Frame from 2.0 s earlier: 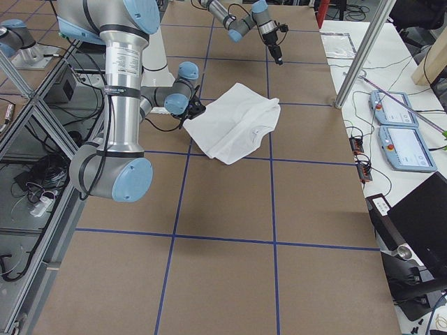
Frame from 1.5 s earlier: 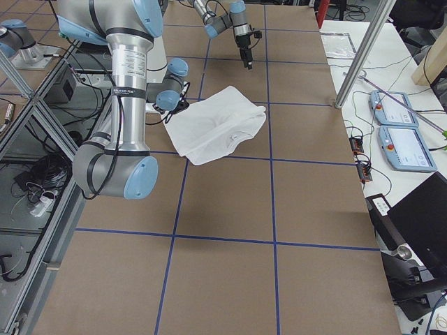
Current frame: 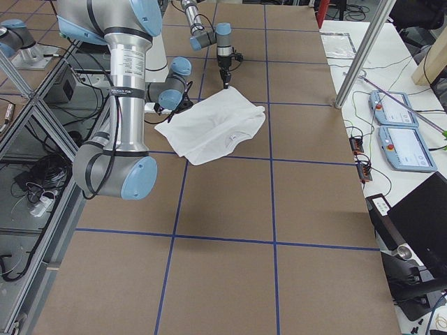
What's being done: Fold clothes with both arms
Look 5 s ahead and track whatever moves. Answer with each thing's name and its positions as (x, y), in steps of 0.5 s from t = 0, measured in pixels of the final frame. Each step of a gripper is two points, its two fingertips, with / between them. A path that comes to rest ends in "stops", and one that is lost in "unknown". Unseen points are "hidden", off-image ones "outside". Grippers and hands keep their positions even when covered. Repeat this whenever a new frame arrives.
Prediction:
white shirt: (212, 125) (212, 125) (212, 125) (212, 125) (212, 125) (213, 124) (221, 119) (233, 115) (247, 110) (260, 105) (261, 105)
robot's left gripper: (225, 89)/(226, 90) (229, 89)/(229, 89) (235, 86)/(235, 86) (233, 85)/(236, 87) (231, 86)/(233, 89) (227, 90)/(228, 91) (236, 86)/(236, 86) (265, 78)/(265, 78) (296, 81)/(296, 81) (302, 79)/(302, 81) (291, 68)/(291, 71)
robot's right gripper: (174, 108)/(160, 114) (179, 106)/(164, 112) (181, 106)/(166, 112) (186, 103)/(170, 110) (191, 102)/(175, 109) (192, 102)/(176, 109) (196, 102)/(180, 109) (202, 102)/(186, 109) (214, 98)/(198, 107) (226, 93)/(211, 103) (235, 88)/(223, 100)

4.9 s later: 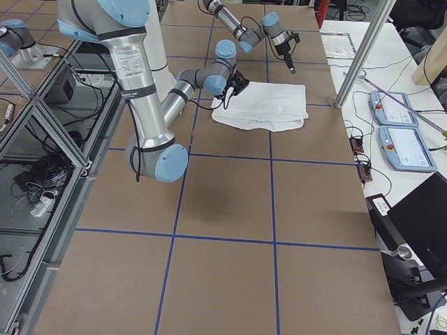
robot's left gripper: (293, 70)/(294, 74) (283, 57)/(283, 60) (280, 54)/(281, 57) (280, 54)/(280, 56) (279, 54)/(279, 56) (278, 53)/(279, 55) (278, 52)/(279, 54) (271, 49)/(271, 51) stops
robot's right gripper: (235, 89)/(222, 100) (232, 91)/(225, 104) (225, 97)/(224, 108) (221, 101)/(223, 109) (221, 106)/(223, 113) (219, 117)/(222, 124) (211, 124)/(215, 132) (221, 107)/(225, 114) (226, 98)/(230, 106) (223, 102)/(225, 106) (219, 103)/(221, 107)

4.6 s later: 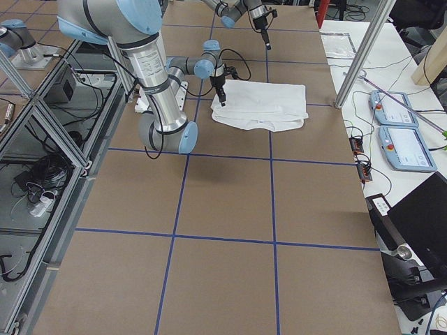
robot's right gripper: (221, 102)/(223, 106) (219, 106)/(220, 108) (216, 108)/(216, 108) (210, 113)/(210, 113) (209, 109)/(210, 116) (213, 104)/(206, 115) (216, 106)/(204, 116) (216, 110)/(204, 119) (216, 113)/(204, 121) (214, 117)/(207, 121) (211, 117)/(210, 117)

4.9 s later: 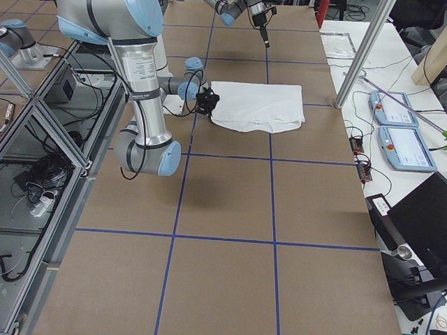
white shirt: (256, 107) (256, 106) (255, 106) (255, 105) (255, 105) (255, 105) (250, 104) (242, 103) (242, 102) (247, 102) (253, 102)
robot's left gripper: (267, 47)/(268, 48) (259, 50)/(261, 50) (233, 64)/(236, 64) (220, 73)/(223, 75) (213, 79)/(216, 82) (212, 81)/(214, 84) (212, 82)/(212, 82) (198, 78)/(198, 78) (198, 72)/(198, 72) (226, 62)/(226, 62) (255, 64)/(255, 64)
robot's right gripper: (211, 117)/(210, 118) (209, 111)/(209, 112) (208, 109)/(208, 110) (208, 109)/(207, 109) (208, 109)/(207, 109) (208, 108)/(207, 109) (208, 108)/(207, 109) (200, 105)/(200, 105) (201, 98)/(200, 98) (226, 92)/(225, 93) (256, 99)/(256, 99)

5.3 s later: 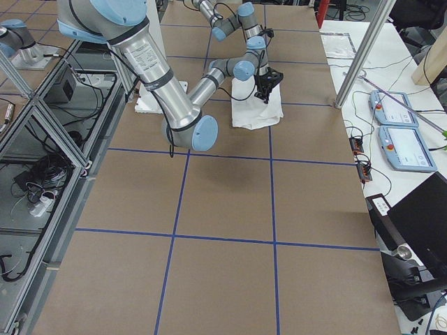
robot's left gripper: (264, 69)/(264, 69) (277, 61)/(278, 62) (284, 48)/(285, 51) (288, 21)/(287, 24) outside outside outside outside outside outside outside
robot's right gripper: (267, 103)/(266, 103) (285, 106)/(279, 114) (299, 125)/(293, 138) (305, 157)/(307, 175) (293, 174)/(298, 196) (276, 171)/(279, 193) (268, 176)/(271, 198) (266, 176)/(268, 197) (266, 177)/(268, 199) (264, 176)/(266, 198) (261, 179)/(262, 200)

